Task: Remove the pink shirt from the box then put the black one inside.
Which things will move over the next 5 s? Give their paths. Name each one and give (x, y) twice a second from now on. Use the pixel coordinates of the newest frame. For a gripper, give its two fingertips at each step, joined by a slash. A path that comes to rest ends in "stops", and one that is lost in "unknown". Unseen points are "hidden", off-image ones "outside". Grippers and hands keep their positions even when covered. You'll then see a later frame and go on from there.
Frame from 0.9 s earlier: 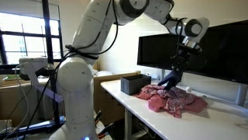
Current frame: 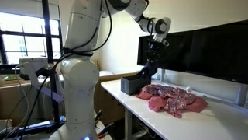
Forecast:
black shirt: (148, 71) (140, 69) (136, 68) (134, 70) (133, 74) (132, 77) (133, 77) (133, 77) (134, 78) (134, 80) (134, 80)
gripper: (150, 65)/(149, 64) (141, 63)/(140, 63) (136, 62)/(135, 62) (135, 67)/(134, 66) (133, 71)/(132, 70) (132, 74)/(132, 73) (133, 71)/(133, 71) (135, 71)/(135, 70) (136, 74)/(135, 73) (137, 75)/(135, 72) (139, 76)/(135, 70)

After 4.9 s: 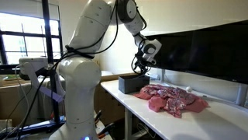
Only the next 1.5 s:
gripper: (139, 76)/(135, 70) (141, 77)/(136, 72) (149, 79)/(141, 76) (156, 75)/(147, 73)

